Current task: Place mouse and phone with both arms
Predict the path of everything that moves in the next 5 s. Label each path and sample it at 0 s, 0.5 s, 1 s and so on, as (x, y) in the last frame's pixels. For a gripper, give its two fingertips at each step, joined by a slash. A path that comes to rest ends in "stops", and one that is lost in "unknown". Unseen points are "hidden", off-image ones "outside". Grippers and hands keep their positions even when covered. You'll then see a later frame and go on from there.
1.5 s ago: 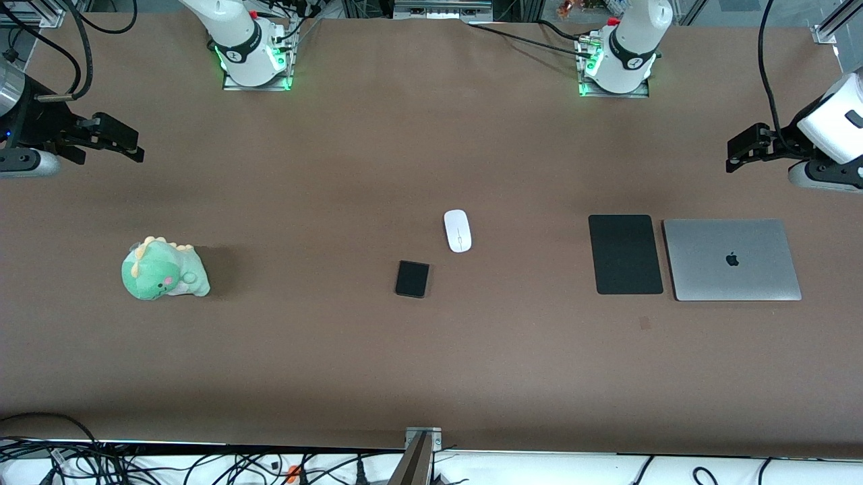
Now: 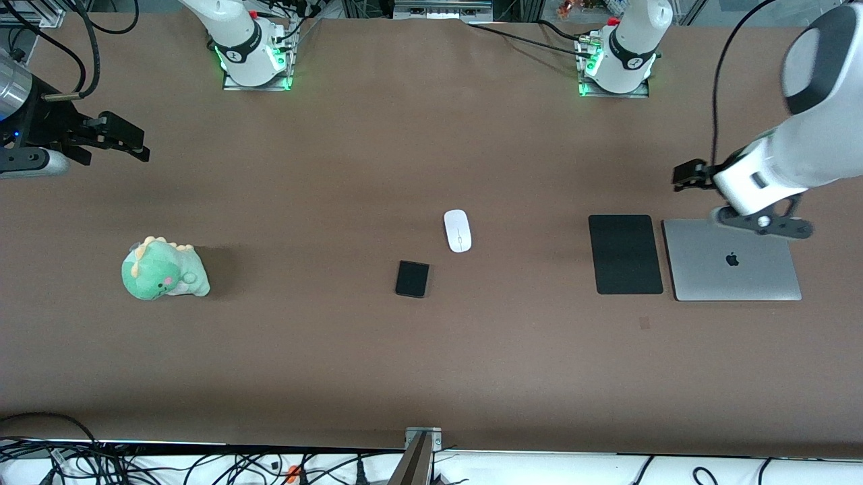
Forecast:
white computer mouse: (457, 230) (457, 230) (457, 230) hidden hidden hidden (569, 248) (633, 260) (626, 259) stops
robot's left gripper: (677, 187)/(727, 196) (569, 240)/(611, 248) (479, 256)/(518, 257) (439, 240)/(473, 241) (442, 235)/(474, 235) (463, 232)/(485, 231) (566, 259)/(591, 256) (618, 264)/(640, 264) (610, 260)/(639, 261) (624, 263)/(663, 264) (692, 213)/(746, 214)
robot's right gripper: (92, 161)/(145, 158) (153, 190)/(201, 183) (158, 205)/(206, 198) (164, 225)/(211, 219) (165, 228)/(213, 222) (196, 237)/(242, 229) (269, 255)/(312, 255) (354, 265)/(391, 272) (392, 270)/(425, 279) (389, 280)/(424, 287) (393, 281)/(427, 287)

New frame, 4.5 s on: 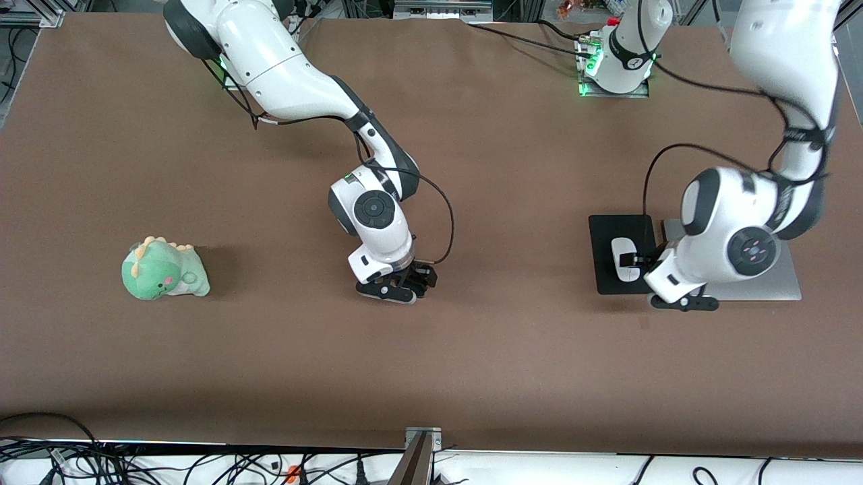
small black phone: (413, 279) (413, 279) (413, 279) (413, 279) (389, 285) (324, 291) (264, 293) (269, 291) (256, 292) stops
robot's left gripper: (624, 263)/(663, 264) (692, 213)/(746, 214) (707, 202)/(763, 203) (721, 185)/(778, 189) (723, 176)/(781, 180) (722, 175)/(780, 180) (719, 174)/(777, 179) (719, 167)/(777, 172) stops
robot's right gripper: (389, 280)/(424, 287) (393, 281)/(427, 287) (396, 281)/(428, 286) (398, 282)/(426, 286) (371, 291)/(401, 293) (309, 297)/(341, 296) (247, 298)/(276, 296) (254, 295)/(283, 294) (240, 297)/(269, 295) (225, 298)/(261, 297) (195, 302)/(236, 302)

